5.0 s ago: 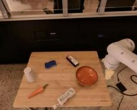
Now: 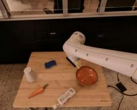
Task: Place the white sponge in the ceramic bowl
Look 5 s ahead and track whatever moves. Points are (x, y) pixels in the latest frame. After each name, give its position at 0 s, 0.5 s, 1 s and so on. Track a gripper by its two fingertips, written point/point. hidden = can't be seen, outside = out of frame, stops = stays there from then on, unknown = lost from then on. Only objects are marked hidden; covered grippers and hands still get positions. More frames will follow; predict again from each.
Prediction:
robot's right gripper: (78, 68)/(67, 57) (75, 67)/(63, 57) (71, 67)/(60, 57) (68, 67)/(57, 57) (66, 67)/(54, 58) (63, 67)/(52, 58) (62, 66)/(51, 58) (60, 66)/(50, 58) (60, 66)/(49, 58) (58, 66)/(49, 59) (57, 65)/(50, 60)

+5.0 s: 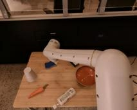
robot's right gripper: (57, 65)/(50, 60) (56, 65)/(50, 61) (56, 65)/(51, 61) (56, 65)/(51, 62) (55, 64)/(52, 62) (56, 64)/(53, 62) (55, 64)/(53, 62) (56, 64)/(53, 62) (56, 64)/(53, 62) (56, 63)/(53, 61) (58, 63)/(52, 60)

